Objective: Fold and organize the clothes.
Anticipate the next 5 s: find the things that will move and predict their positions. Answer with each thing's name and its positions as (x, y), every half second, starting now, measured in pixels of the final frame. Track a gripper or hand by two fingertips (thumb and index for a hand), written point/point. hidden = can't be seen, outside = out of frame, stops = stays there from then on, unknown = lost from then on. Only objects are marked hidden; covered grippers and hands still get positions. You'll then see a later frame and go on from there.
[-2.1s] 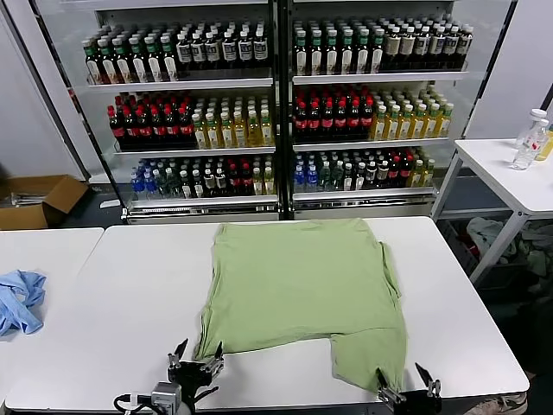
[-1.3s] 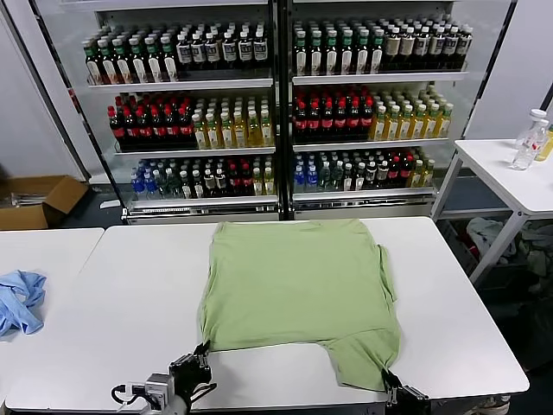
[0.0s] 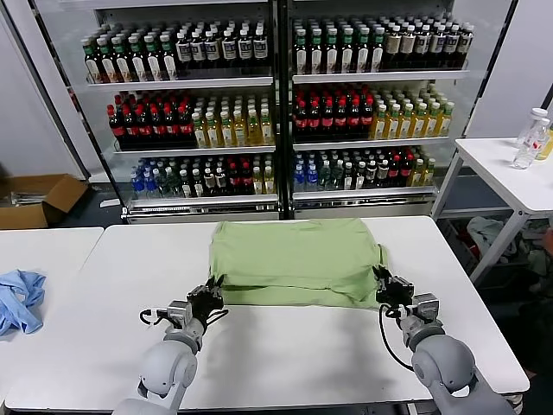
green shirt: (296, 263) (297, 264) (300, 264) (301, 281) (301, 305) (301, 315) (301, 315) (300, 314) (298, 310) (298, 308) (298, 313)
gray handheld controller: hidden (544, 238) (549, 241) hidden hidden (546, 205) (526, 207) (522, 209) (528, 215) (543, 205) (551, 199)
human hand: outside (545, 233)/(530, 256) outside outside outside (550, 214)/(535, 223) (549, 203)/(504, 222) (544, 203)/(502, 226) (548, 211)/(509, 235) outside outside
robot's left gripper: (216, 275)/(221, 276) (199, 288)/(221, 289) (210, 297)/(215, 297) (212, 310)/(214, 310) (189, 345)/(193, 345) (168, 310)/(194, 311) (185, 277)/(216, 279) (193, 264)/(219, 265) (204, 269)/(213, 269) (209, 258)/(210, 258) (202, 256)/(204, 256)
robot's right gripper: (383, 267)/(375, 269) (402, 283)/(376, 286) (397, 297)/(385, 298) (393, 312)/(390, 312) (410, 340)/(401, 342) (416, 287)/(386, 291) (382, 248)/(352, 252) (365, 243)/(340, 246) (351, 250)/(341, 252) (344, 239)/(342, 239) (357, 243)/(356, 244)

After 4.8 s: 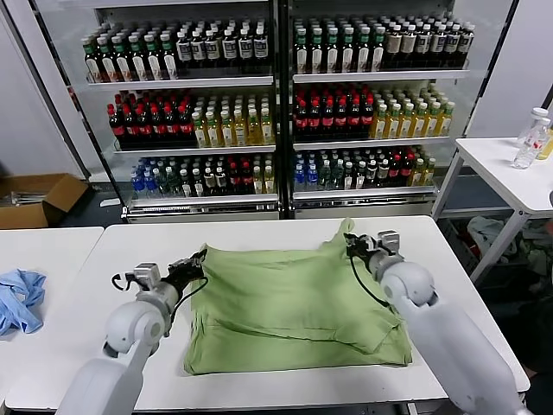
green shirt: (298, 306) (299, 322) (298, 331) (298, 331) (285, 332) (240, 330) (231, 326) (222, 322) stops
gray handheld controller: (551, 199) hidden hidden hidden (543, 249) (524, 215) hidden hidden hidden hidden (525, 261)
human hand: outside outside outside outside (537, 264)/(529, 270) (496, 226)/(486, 227) outside outside outside outside (518, 262)/(512, 276)
robot's left gripper: (205, 250)/(206, 250) (204, 276)/(206, 276) (202, 306)/(207, 307) (182, 320)/(207, 321) (194, 333)/(201, 333) (131, 310)/(133, 310) (112, 274)/(114, 273) (215, 282)/(217, 281) (222, 287)/(239, 284) (158, 307)/(188, 301) (178, 310)/(191, 306)
robot's right gripper: (351, 235)/(349, 235) (368, 266)/(366, 266) (380, 303)/(373, 304) (395, 318)/(368, 323) (399, 316)/(366, 323) (400, 303)/(366, 311) (403, 294)/(368, 302) stops

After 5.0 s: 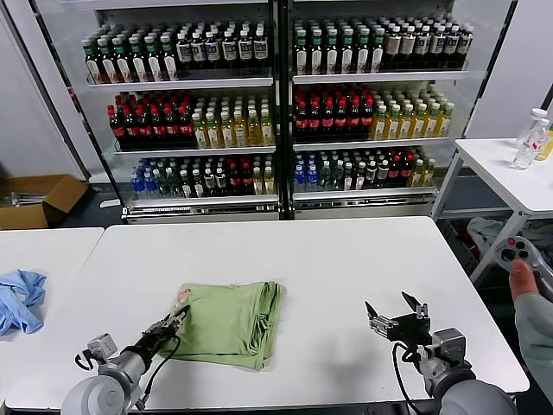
green shirt: (222, 324) (191, 313) (159, 301) (128, 290) (214, 292) (250, 294) (251, 294) (255, 292) (259, 291) stops
robot's left gripper: (178, 310)/(191, 306) (177, 301)/(178, 300) (93, 277)/(94, 275) (124, 270)/(126, 270) (266, 278)/(268, 278) (284, 265)/(302, 267) (196, 271)/(230, 269) (167, 287)/(203, 283) (162, 286)/(199, 283) stops
robot's right gripper: (406, 295)/(371, 303) (411, 298)/(375, 306) (407, 293)/(371, 300) (407, 288)/(370, 294) (418, 288)/(380, 293) (399, 281)/(363, 285) (328, 275)/(298, 277) (302, 277)/(289, 278) (340, 259)/(337, 260) (361, 258)/(340, 262) (390, 278)/(353, 284)

